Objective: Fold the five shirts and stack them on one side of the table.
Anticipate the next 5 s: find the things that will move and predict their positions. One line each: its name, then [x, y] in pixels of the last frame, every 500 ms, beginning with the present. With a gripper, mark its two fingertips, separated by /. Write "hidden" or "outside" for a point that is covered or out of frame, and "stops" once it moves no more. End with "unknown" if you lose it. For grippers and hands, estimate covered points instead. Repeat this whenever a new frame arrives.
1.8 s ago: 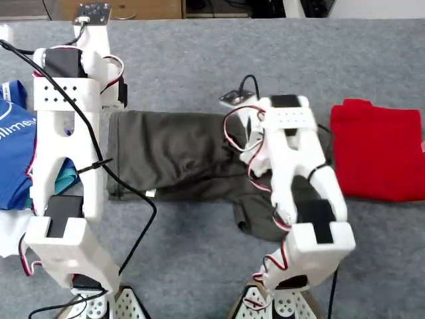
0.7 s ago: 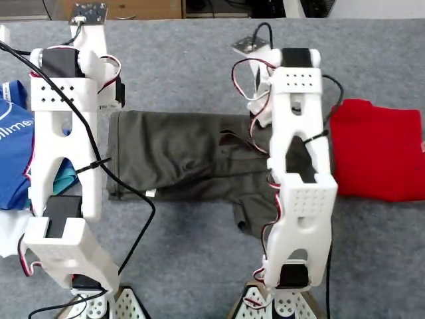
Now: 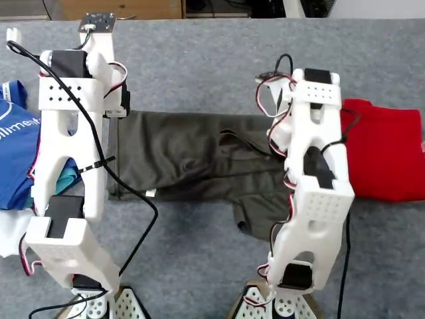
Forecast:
right gripper: [274, 153]/[280, 150] [275, 116]/[280, 113] [271, 131]/[276, 128] [270, 147]/[275, 144] [273, 163]/[279, 161] [274, 155]/[280, 153] [273, 165]/[279, 163] [277, 158]/[283, 156] [275, 154]/[281, 152] [271, 153]/[277, 151] [243, 159]/[249, 156]

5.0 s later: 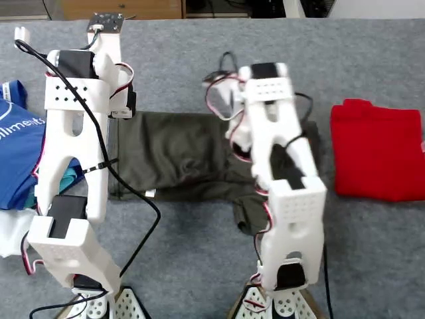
left gripper: [122, 129]/[116, 129] [122, 129]/[116, 129] [122, 129]/[116, 129] [120, 121]/[114, 121] [130, 125]/[124, 125] [163, 152]/[155, 147] [205, 185]/[194, 173] [247, 219]/[234, 199] [262, 235]/[252, 218] [263, 224]/[258, 217] [262, 192]/[258, 187]
right gripper: [243, 159]/[249, 156] [226, 179]/[232, 175] [245, 169]/[251, 166] [275, 175]/[280, 173] [302, 161]/[308, 159] [318, 154]/[326, 152] [331, 166]/[342, 165] [344, 177]/[359, 179] [349, 186]/[367, 187] [351, 186]/[371, 188] [347, 178]/[363, 179]

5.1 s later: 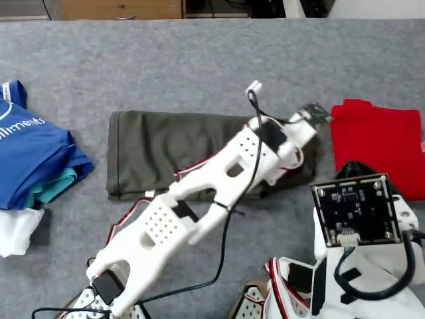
left gripper: [262, 185]/[258, 180] [252, 171]/[248, 166] [244, 156]/[239, 152] [238, 153]/[232, 148] [230, 165]/[219, 155] [222, 164]/[209, 152] [214, 143]/[201, 134] [173, 144]/[156, 140] [125, 151]/[102, 152] [123, 158]/[98, 158] [134, 165]/[107, 162]
right gripper: [345, 176]/[361, 177] [347, 176]/[362, 176] [347, 174]/[362, 174] [348, 170]/[363, 170] [349, 171]/[364, 171] [349, 171]/[364, 171] [348, 170]/[363, 170] [346, 167]/[361, 167] [343, 164]/[358, 163] [339, 171]/[354, 170] [335, 181]/[350, 180]

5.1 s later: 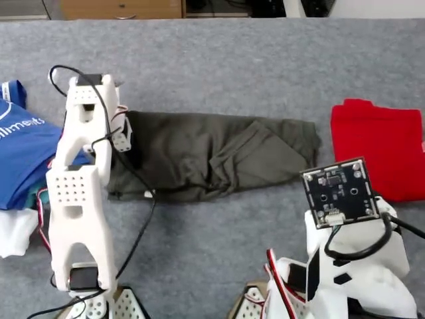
dark olive shirt: [208, 155] [194, 153] [187, 151] [201, 151] [226, 152] [239, 151] [242, 150] [241, 152] [238, 155] stops
left gripper: [136, 166]/[108, 163] [117, 160]/[104, 159] [109, 154]/[102, 154] [151, 154]/[144, 154] [220, 159]/[214, 156] [262, 158]/[256, 155] [276, 155]/[270, 153] [274, 150]/[263, 145] [224, 125]/[209, 121] [131, 99]/[115, 98] [69, 121]/[54, 125]
right gripper: [334, 183]/[349, 182] [331, 183]/[346, 183] [330, 183]/[345, 183] [330, 183]/[346, 183] [331, 183]/[346, 183] [329, 197]/[350, 196] [326, 203]/[351, 201] [324, 203]/[350, 200] [318, 198]/[343, 193] [301, 181]/[326, 171] [269, 144]/[295, 133]

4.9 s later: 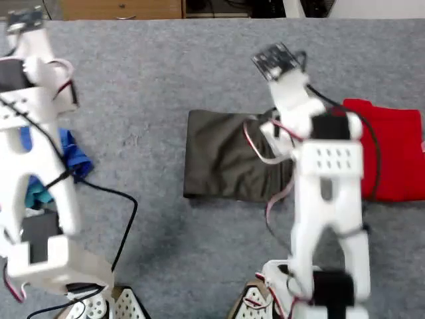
dark olive shirt: [238, 155] [238, 155] [248, 152] [247, 152] [247, 152] [247, 152] [244, 153] stops
left gripper: [74, 118]/[58, 121] [51, 134]/[37, 140] [51, 134]/[37, 140] [51, 134]/[37, 140] [47, 136]/[34, 142] [40, 139]/[27, 146] [27, 147]/[15, 155] [24, 151]/[12, 159] stops
right gripper: [271, 148]/[297, 136] [264, 132]/[287, 121] [288, 130]/[294, 128] [262, 117]/[275, 112] [256, 154]/[266, 150] [246, 180]/[253, 177] [220, 189]/[228, 186] [219, 175]/[226, 171] [250, 154]/[270, 151] [271, 152]/[301, 152] [275, 153]/[301, 155]

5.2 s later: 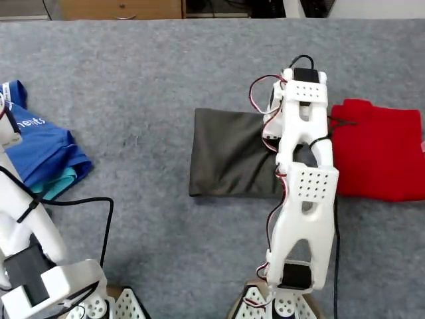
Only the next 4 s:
dark olive shirt: [242, 154] [252, 151] [269, 140] [267, 129] [266, 127] [266, 127] [266, 127] [266, 127] [262, 124]
left gripper: [25, 152]/[13, 159] [25, 152]/[13, 159] [25, 153]/[13, 161] [24, 158]/[12, 166] [22, 158]/[10, 166] stops
right gripper: [276, 153]/[298, 155] [285, 144]/[295, 144] [294, 123]/[300, 119] [282, 107]/[289, 100] [279, 103]/[296, 94] [274, 114]/[299, 112] [270, 125]/[302, 129] [266, 135]/[302, 143] [267, 139]/[290, 145]

